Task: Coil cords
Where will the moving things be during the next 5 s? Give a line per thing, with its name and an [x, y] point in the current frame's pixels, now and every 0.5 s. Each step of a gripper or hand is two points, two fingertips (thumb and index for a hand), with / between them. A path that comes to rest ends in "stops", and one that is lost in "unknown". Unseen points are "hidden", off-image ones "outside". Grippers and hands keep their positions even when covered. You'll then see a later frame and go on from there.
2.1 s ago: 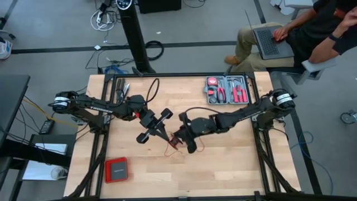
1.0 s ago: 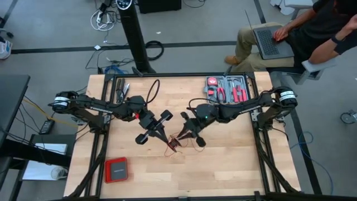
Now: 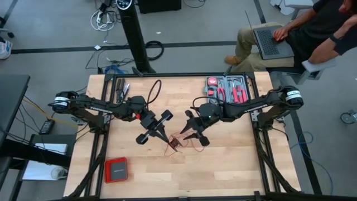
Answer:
small spool of red wire: [175, 143] [176, 142] [177, 140] [178, 138] [177, 138] [175, 142] [172, 147] [178, 139] [180, 134] [182, 124] [183, 117]
thin red wire: [185, 145] [184, 144] [184, 144] [184, 143] [184, 142] [184, 141] [183, 140] [184, 140] [184, 137] stops
robot's left gripper: [168, 142]/[168, 142] [170, 140]/[170, 140] [170, 139]/[170, 139] [173, 137]/[173, 137] [172, 138]/[172, 138] [169, 140]/[169, 140] [165, 146]/[165, 146] [171, 140]/[171, 140] [174, 134]/[174, 134] [177, 125]/[177, 125] [178, 120]/[178, 120]
robot's right gripper: [183, 139]/[181, 134] [182, 144]/[180, 138] [182, 146]/[180, 141] [179, 145]/[178, 140] [179, 141]/[179, 141] [173, 127]/[173, 127] [170, 129]/[170, 129] [170, 125]/[170, 125] [177, 127]/[177, 127] [187, 121]/[187, 120] [188, 115]/[189, 112]

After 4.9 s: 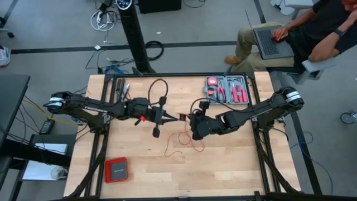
small spool of red wire: [182, 117] [184, 118] [181, 116] [178, 114] [177, 112] [177, 110] stops
hand on the right: [354, 13]/[356, 9] [354, 13]/[356, 9] [352, 10]/[355, 6] [349, 8]/[352, 3] [345, 6]/[346, 1] [345, 6]/[345, 1] [345, 6]/[344, 3] [344, 7]/[342, 6] [344, 7]/[342, 7] [344, 6]/[342, 5] [344, 5]/[343, 2]
robot's left gripper: [177, 120]/[177, 120] [178, 121]/[178, 121] [175, 123]/[175, 123] [172, 117]/[172, 117] [172, 115]/[172, 115] stops
robot's right gripper: [188, 116]/[189, 114] [187, 114]/[188, 111] [188, 117]/[188, 114] [190, 118]/[189, 115] [187, 113]/[187, 110] [185, 110]/[185, 107] [184, 110]/[184, 107] [184, 111]/[184, 110] stops

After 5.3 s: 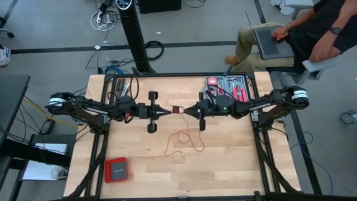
small spool of red wire: [176, 109] [176, 109] [176, 109] [176, 109] [181, 107] [183, 105] [180, 103] [177, 104] [178, 103] [180, 98] [180, 93]
thin red wire: [186, 136] [186, 135] [186, 135] [186, 135] [186, 135] [186, 135] [186, 135] [186, 135] [186, 134] [186, 130] [187, 124]
hand on the right: [344, 5]/[344, 1] [344, 5]/[343, 2] [342, 5]/[342, 1] [340, 4]/[342, 1] [337, 7]/[335, 7] [338, 9]/[334, 11] [342, 9]/[338, 10] [343, 8]/[340, 7] [343, 6]/[342, 2] stops
robot's left gripper: [171, 113]/[171, 113] [172, 113]/[172, 113] [171, 113]/[171, 113] [171, 113]/[171, 113] [174, 106]/[174, 110] [178, 106]/[178, 109] [178, 106]/[178, 109] [177, 105]/[177, 108] [175, 108]/[175, 108] [180, 101]/[180, 101] [177, 99]/[177, 99]
robot's right gripper: [184, 112]/[184, 110] [194, 108]/[194, 104] [181, 108]/[181, 104] [178, 106]/[178, 106] [184, 104]/[184, 104] [186, 102]/[186, 102] [180, 102]/[180, 102] [179, 101]/[179, 101] [180, 103]/[180, 100] [194, 105]/[194, 103] [192, 104]/[193, 100]

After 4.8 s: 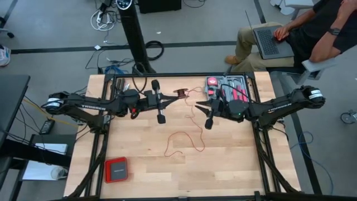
small spool of red wire: [181, 93] [180, 94] [180, 94] [179, 97] [179, 106] [176, 114] [174, 122] [174, 126] [173, 130] [171, 132] [171, 132]
thin red wire: [187, 124] [187, 124] [187, 124] [187, 126] [186, 133] [186, 135] stops
robot's left gripper: [178, 98]/[178, 98] [177, 99]/[177, 99] [177, 99]/[177, 99] [177, 100]/[177, 100] [174, 114]/[174, 114] [169, 115]/[169, 115] [167, 122]/[167, 122] [171, 127]/[171, 127] [167, 130]/[167, 130] stops
robot's right gripper: [195, 105]/[196, 103] [186, 104]/[187, 99] [183, 102]/[184, 98] [182, 102]/[182, 102] [179, 126]/[179, 125] [180, 124]/[180, 124] [180, 118]/[180, 118] [175, 119]/[175, 119] [180, 127]/[180, 123] [194, 142]/[191, 139] [189, 135]/[186, 130]

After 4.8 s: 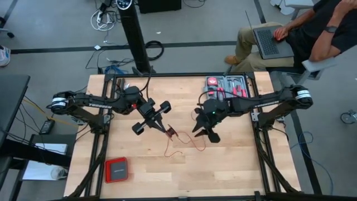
small spool of red wire: [171, 132] [171, 132] [171, 132] [172, 132] [171, 134] [170, 141] [176, 128] [180, 120] [185, 113] [187, 112] [190, 112]
robot's left gripper: [165, 132]/[165, 132] [165, 132]/[165, 132] [165, 132]/[165, 132] [165, 132]/[165, 132] [165, 134]/[165, 134] [164, 140]/[164, 140] [170, 129]/[170, 129] [177, 121]/[177, 121] [182, 116]/[182, 116] [185, 115]/[185, 115] [187, 114]/[187, 114]
robot's right gripper: [194, 137]/[192, 132] [185, 138]/[181, 132] [179, 140]/[176, 136] [177, 138]/[177, 137] [168, 130]/[168, 130] [176, 132]/[174, 129] [184, 116]/[183, 113] [184, 113]/[184, 110] [188, 111]/[188, 108] [188, 110]/[188, 105] [189, 108]/[189, 107]

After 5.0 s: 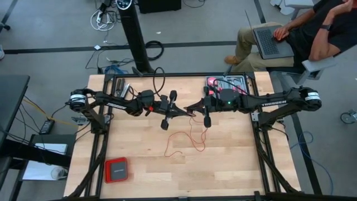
small spool of red wire: [190, 112] [193, 107] [187, 102] [182, 99] [182, 98] [183, 98] [183, 99] [184, 99] [185, 100] [187, 101] [188, 102]
hand on the right: [343, 4]/[347, 1] [342, 4]/[344, 0] [340, 4]/[340, 0] [341, 4]/[340, 1] [341, 4]/[340, 1] [341, 4]/[339, 1] [340, 4]/[339, 1] [340, 4]/[339, 1] [341, 4]/[341, 1] [342, 4]/[343, 1] [343, 4]/[345, 1]
robot's left gripper: [187, 114]/[187, 114] [185, 106]/[184, 109] [185, 105]/[185, 108] [185, 106]/[185, 109] [185, 101]/[186, 105] [186, 104]/[186, 107] [185, 102]/[186, 105] [185, 107]/[185, 107] stops
robot's right gripper: [189, 108]/[189, 107] [194, 103]/[194, 102] [189, 97]/[189, 97] [183, 95]/[183, 95] [183, 94]/[183, 94] [183, 94]/[183, 94] [180, 95]/[180, 95] [185, 95]/[185, 95] [189, 100]/[189, 100] [191, 105]/[191, 105] [186, 97]/[186, 97]

